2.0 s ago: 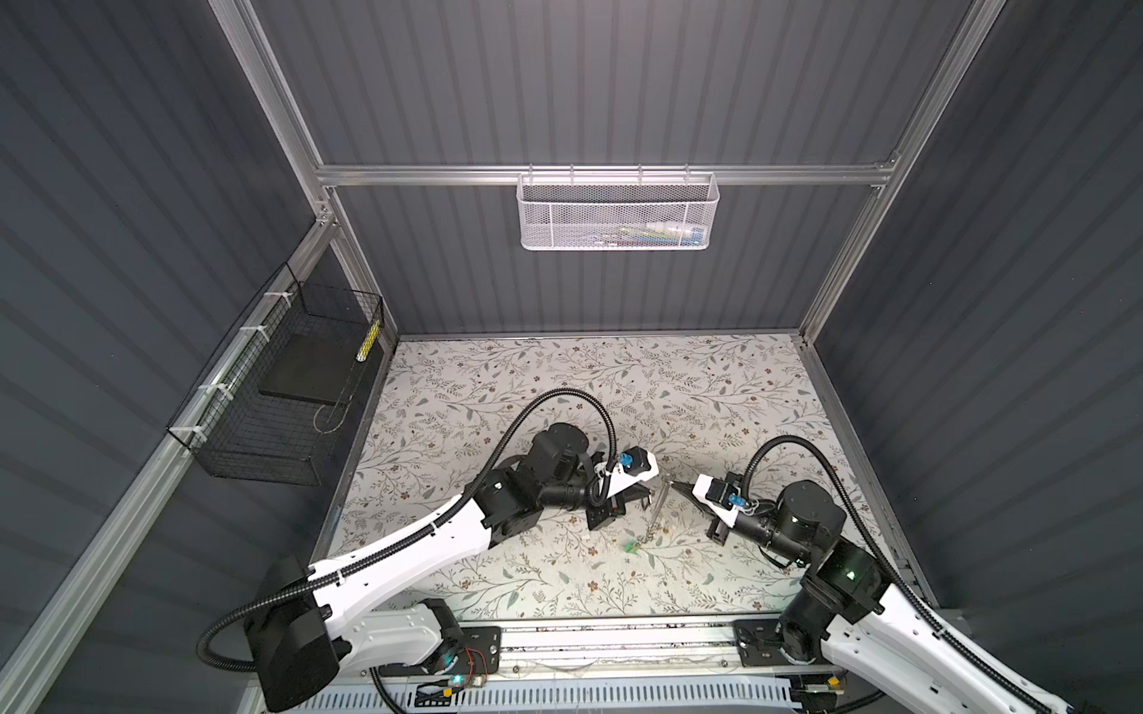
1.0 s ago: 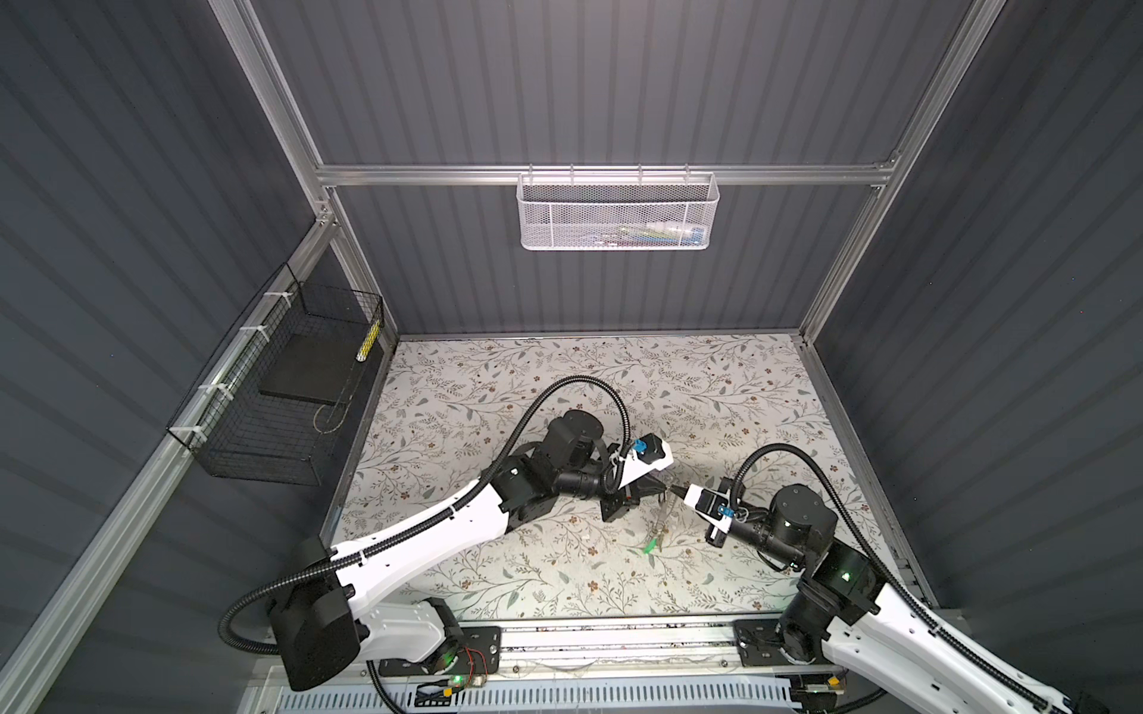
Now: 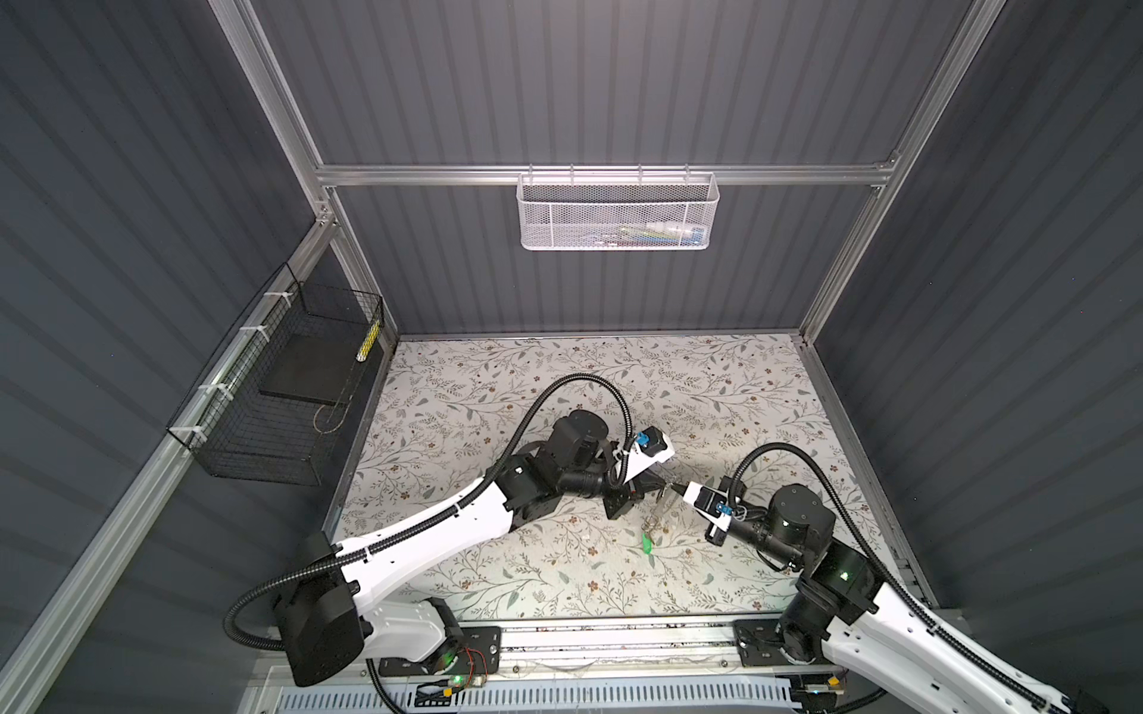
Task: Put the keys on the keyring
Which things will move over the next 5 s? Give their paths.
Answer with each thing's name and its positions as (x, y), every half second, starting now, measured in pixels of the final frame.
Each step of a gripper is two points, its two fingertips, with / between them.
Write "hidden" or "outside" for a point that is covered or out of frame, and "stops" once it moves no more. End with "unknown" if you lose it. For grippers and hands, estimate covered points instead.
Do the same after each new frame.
large metal keyring: (666, 505) (663, 505) (659, 510) (652, 517) (651, 519) (646, 517) (647, 514) stops
key with green tag: (646, 543) (646, 541) (644, 546) (644, 555) (642, 550) (636, 553) (640, 550) (648, 542) (642, 557) (647, 566) (645, 545)
robot's left gripper: (661, 481)/(661, 481) (658, 475)/(658, 475) (657, 482)/(660, 488) (641, 466)/(647, 490) (646, 487)/(647, 506) (648, 493)/(648, 505) (649, 496)/(649, 496) (659, 495)/(659, 495) (659, 497)/(659, 497) (660, 487)/(660, 508) (649, 484)/(652, 502)
robot's right gripper: (673, 486)/(674, 486) (674, 486)/(674, 486) (674, 489)/(674, 489) (660, 498)/(660, 498) (657, 500)/(657, 500) (654, 501)/(654, 501) (655, 502)/(662, 480) (665, 495)/(670, 480) (664, 498)/(667, 488) stops

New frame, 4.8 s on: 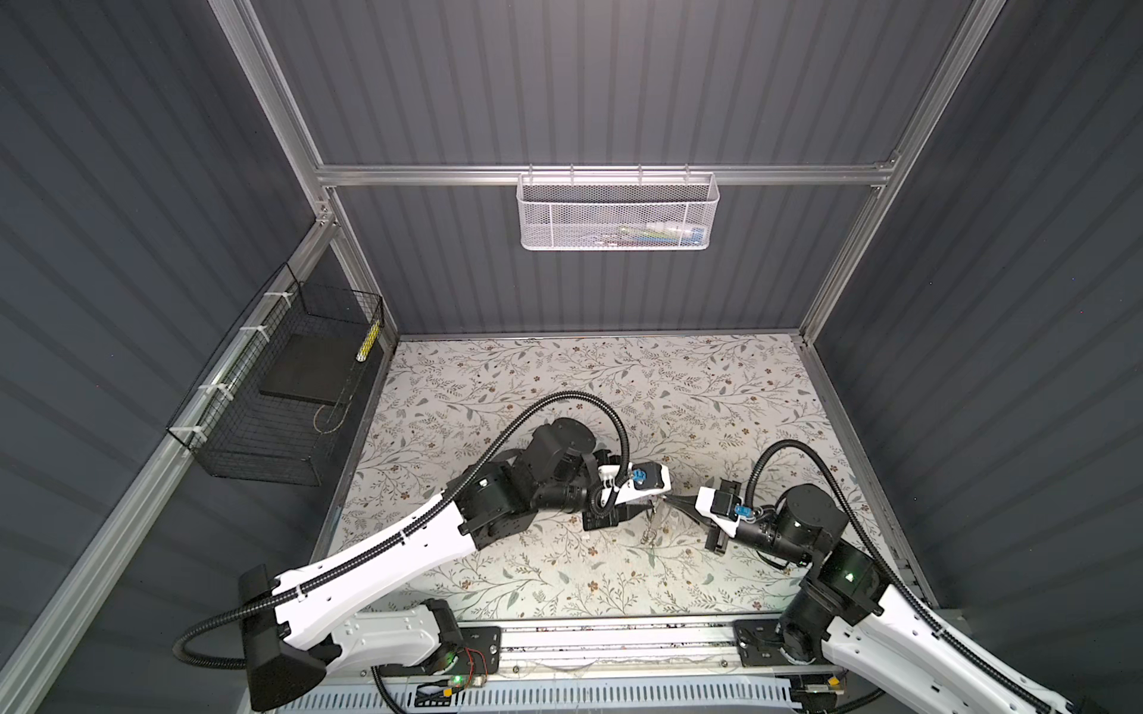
key with green tag: (648, 543) (639, 550) (645, 552) (642, 545) (644, 545) (649, 552) (653, 541) (678, 544) (602, 559) (659, 541) (662, 542)
robot's left gripper: (647, 479)/(651, 505) (651, 489)/(652, 494) (651, 498)/(651, 498) (639, 482)/(643, 502) (644, 492)/(648, 514) (650, 501)/(650, 505) (654, 505)/(654, 506) (658, 511)/(658, 512) (639, 480)/(642, 501) (649, 487)/(650, 504) (654, 495)/(654, 503)

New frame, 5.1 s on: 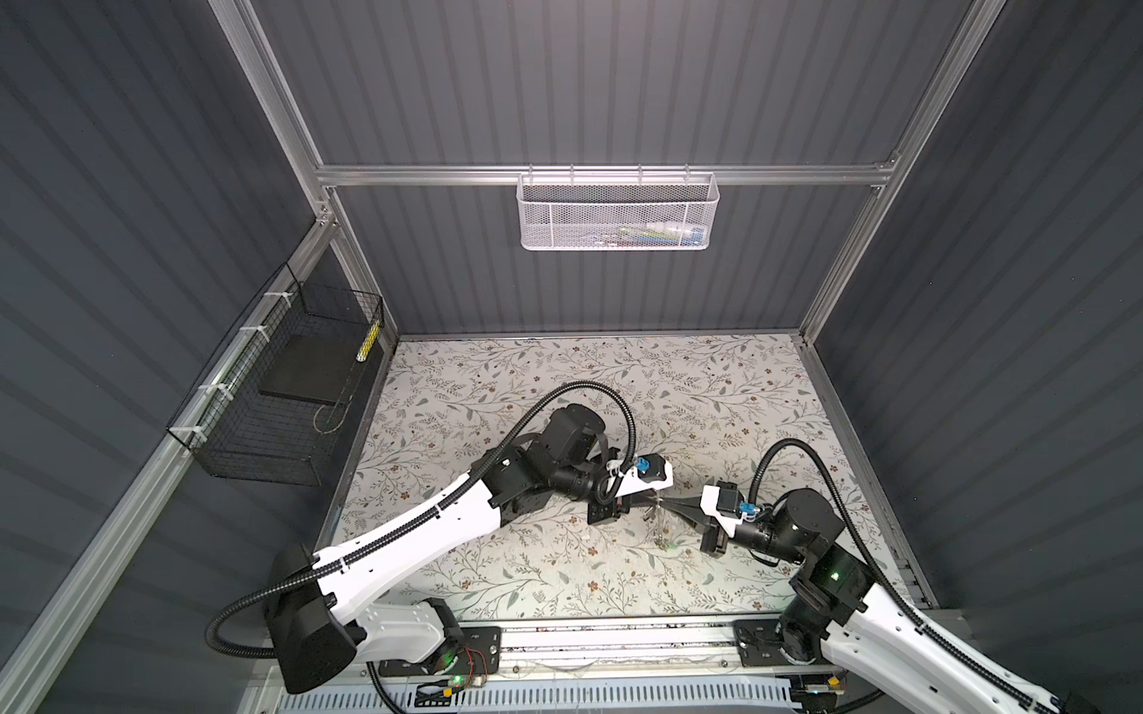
key with green tag: (663, 543) (643, 566) (655, 534) (663, 543) (651, 546) (650, 552) (649, 555) (645, 543) (646, 550) (649, 549) (709, 554)
robot's right gripper: (661, 501)/(661, 501) (669, 500)/(676, 483) (674, 488)/(680, 476) (666, 490)/(670, 481) (665, 491)/(668, 482) (667, 493)/(673, 478) (667, 489)/(669, 485) (667, 490)/(667, 490) (665, 490)/(665, 489) (665, 492)/(665, 492) (664, 500)/(664, 499)

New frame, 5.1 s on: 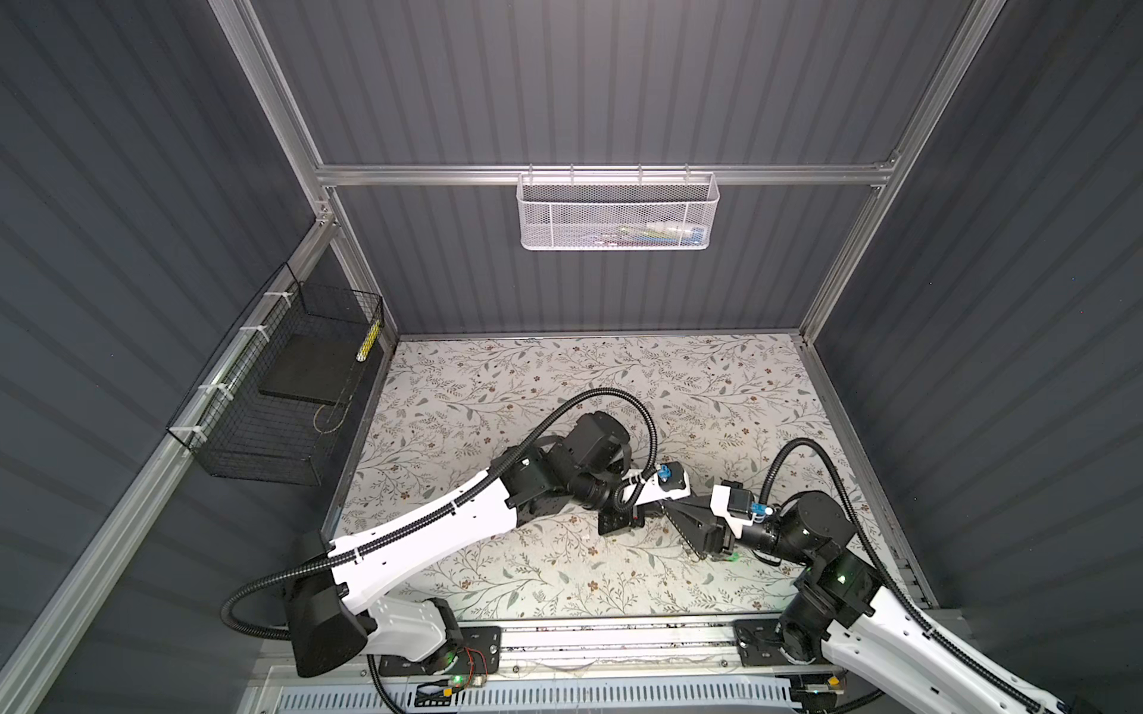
large metal keyring: (680, 523) (652, 511) (659, 526) (649, 524) (647, 522) (644, 512) (657, 510) (656, 506) (659, 506) (654, 509) (663, 513)
key with green tag: (723, 555) (614, 543) (664, 563) (635, 568) (634, 566) (623, 538) (658, 534) (660, 534) (666, 538) (650, 535) (664, 541)
robot's left gripper: (662, 513)/(662, 514) (644, 487)/(647, 506) (655, 494)/(657, 508) (656, 505)/(656, 505) (658, 490)/(658, 490) (651, 493)/(651, 493) (651, 492)/(651, 492) (652, 489)/(652, 490) (636, 478)/(641, 503) (651, 486)/(655, 505) (661, 498)/(662, 498)
robot's right gripper: (664, 500)/(664, 500) (664, 502)/(664, 502) (663, 504)/(663, 504) (661, 504)/(661, 504) (667, 500)/(676, 478) (668, 491)/(674, 476) (663, 493)/(668, 480) stops

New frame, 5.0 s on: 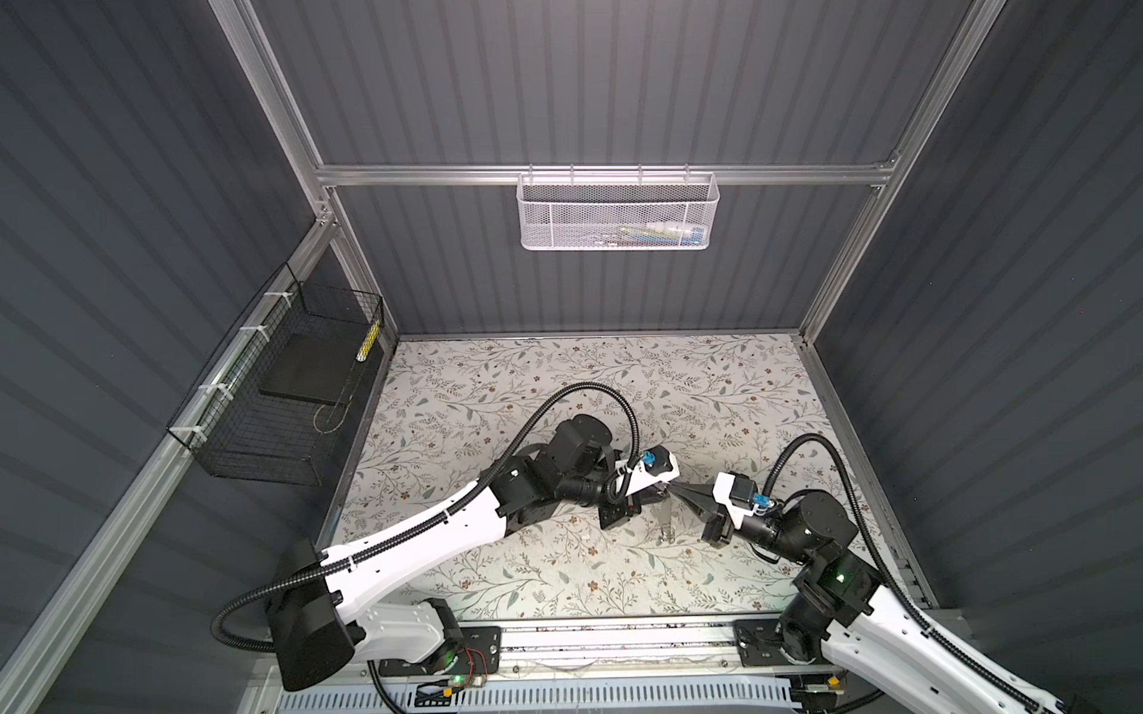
key with green tag: (664, 539) (661, 568) (654, 542) (654, 539) (647, 554) (670, 552) (626, 555) (646, 550) (646, 536) stops
robot's left gripper: (661, 497)/(662, 499) (658, 498)/(658, 499) (655, 496)/(655, 497) (650, 497)/(650, 498) (653, 505)/(653, 506) (653, 498)/(654, 514) (651, 481)/(653, 497) (660, 493)/(660, 495) (657, 472)/(657, 472) (649, 484)/(649, 484) (649, 485)/(649, 485)

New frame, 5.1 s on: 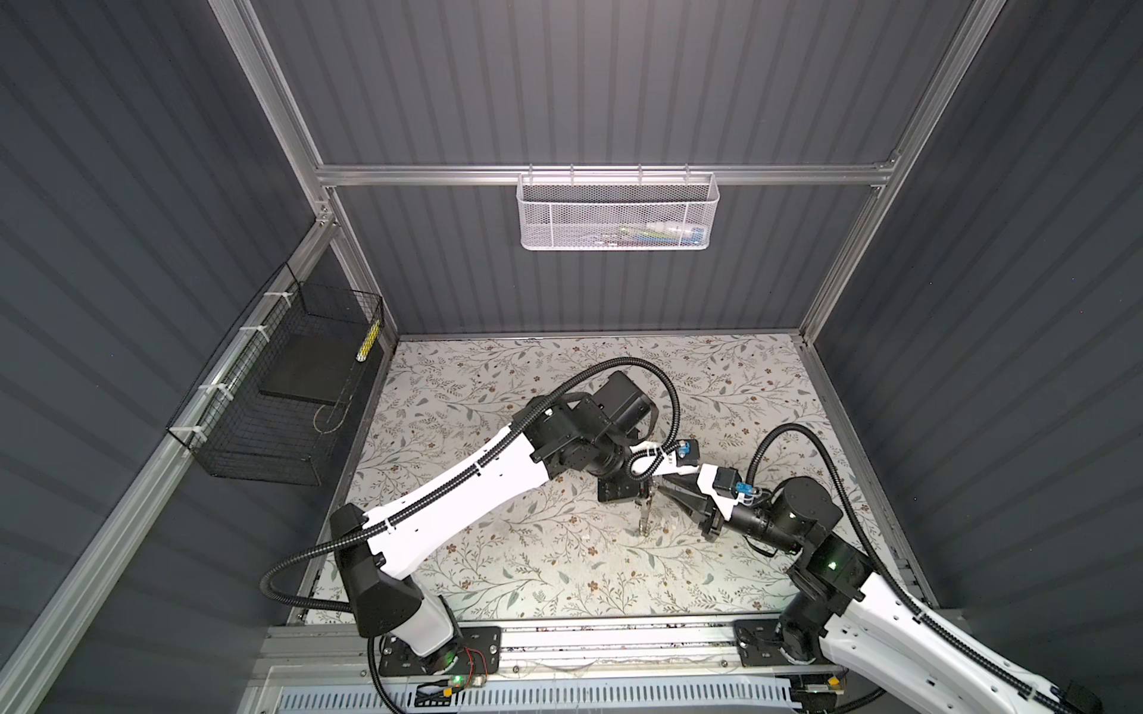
key with green tag: (641, 532) (645, 540) (640, 540) (644, 549) (652, 547) (655, 540) (653, 541) (644, 554) (635, 562) (632, 552) (630, 546)
robot's left gripper: (649, 484)/(649, 484) (653, 486)/(653, 486) (652, 488)/(652, 488) (647, 476)/(647, 499) (636, 482)/(641, 508) (652, 491)/(654, 502) (656, 501)/(657, 502) (658, 499)/(658, 500) (646, 491)/(646, 492) (643, 484)/(643, 484) (644, 474)/(644, 475)

